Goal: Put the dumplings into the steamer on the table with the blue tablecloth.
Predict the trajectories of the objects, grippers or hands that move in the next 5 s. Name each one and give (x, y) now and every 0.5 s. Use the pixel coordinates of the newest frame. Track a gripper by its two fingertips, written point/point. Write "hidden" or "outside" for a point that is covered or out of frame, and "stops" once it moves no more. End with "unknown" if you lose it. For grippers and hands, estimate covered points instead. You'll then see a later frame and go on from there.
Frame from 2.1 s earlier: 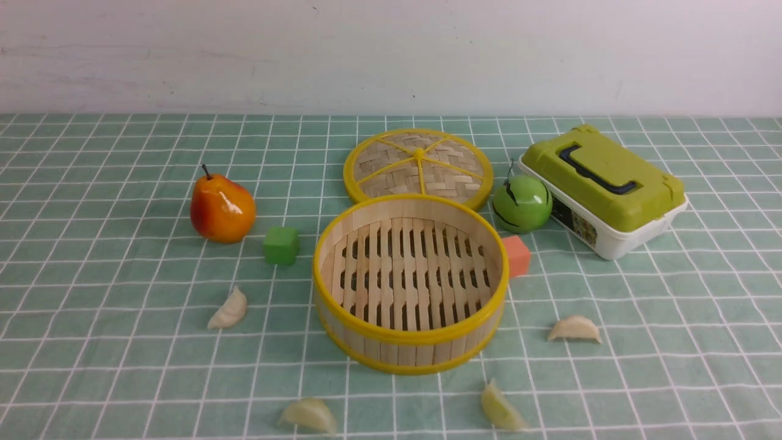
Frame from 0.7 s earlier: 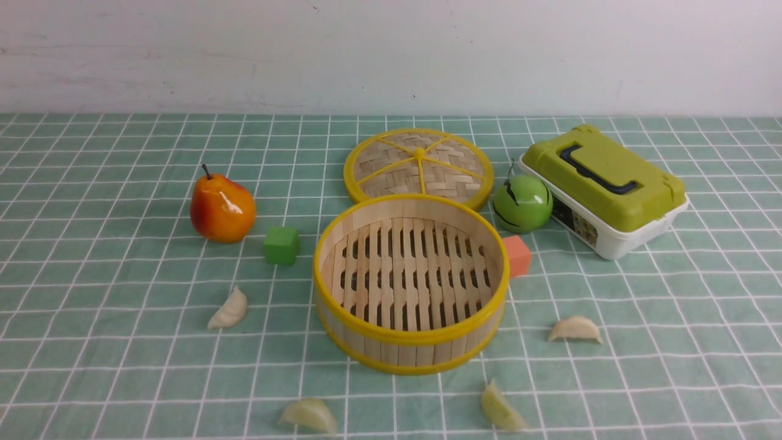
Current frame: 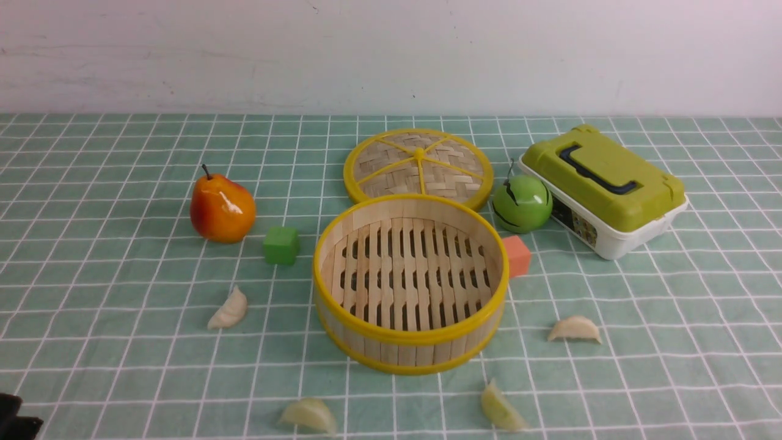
white dumpling: (229, 309) (229, 309) (229, 309) (229, 309) (229, 309) (259, 292) (401, 237) (444, 264) stops
robot's left gripper: (29, 429)/(22, 408) (51, 421)/(40, 399) (75, 387)/(75, 387) (144, 339)/(163, 342) (189, 288)/(241, 300) (225, 305)/(242, 308) (417, 238)/(436, 241) (435, 263)/(469, 267) (381, 118)/(449, 126) (225, 362)/(289, 389) (287, 393)/(324, 439)
robot's right gripper: outside outside (754, 323)/(755, 323) (634, 379)/(634, 379) (631, 369)/(631, 369) (634, 362)/(635, 361) (652, 388)/(654, 386) (718, 386)/(720, 382) (709, 354)/(712, 350) (700, 356)/(704, 350) (703, 372)/(708, 366)

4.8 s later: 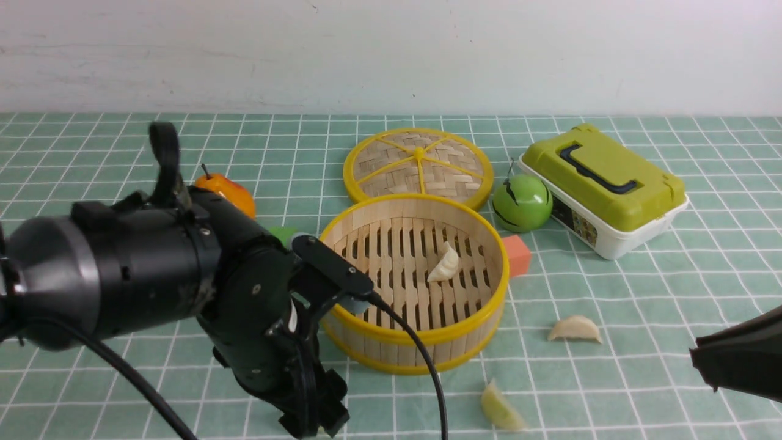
pale green dumpling: (500, 408) (500, 408) (500, 408) (500, 408) (500, 408) hidden hidden hidden hidden (395, 309) (395, 309)
robot's left gripper: (274, 376)/(317, 419) (299, 410)/(322, 436) (301, 355)/(320, 366) (370, 259)/(389, 262) (352, 249)/(395, 256) (240, 230)/(242, 230) (167, 398)/(168, 398) (147, 429)/(147, 429) (105, 416)/(105, 416) (88, 424)/(88, 424) (90, 420)/(91, 421)
robot's right gripper: (701, 363)/(705, 357) (703, 373)/(708, 367) (702, 371)/(708, 364) (699, 363)/(706, 355) (669, 354)/(676, 346) (560, 382)/(575, 366) (478, 419)/(516, 385) (480, 377)/(496, 363) (379, 288)/(396, 278) (412, 283)/(456, 253) (581, 311)/(615, 280)

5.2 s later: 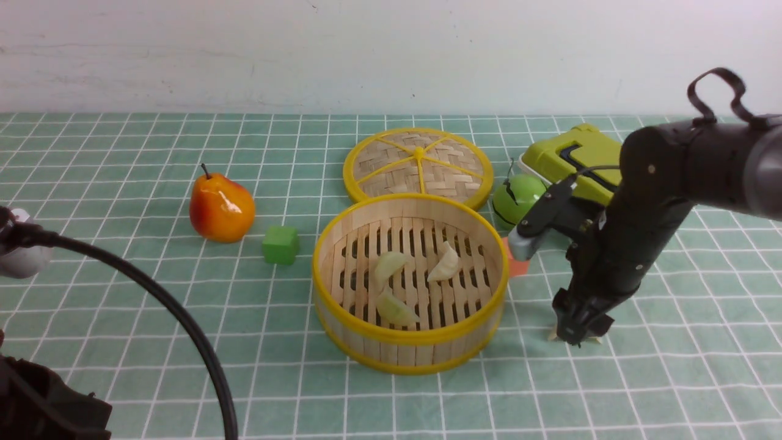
white dumpling: (575, 330) (514, 302) (452, 273) (422, 297) (418, 304) stops
robot's left gripper: (92, 419)/(93, 419) (95, 427)/(97, 427) (97, 423)/(100, 424) outside outside stops
robot's right gripper: (567, 335)/(590, 300) (566, 332)/(575, 316) (444, 238)/(461, 226) (415, 298)/(441, 281) (480, 206)/(489, 202) (653, 240)/(653, 240) (692, 247)/(692, 246) outside outside outside outside

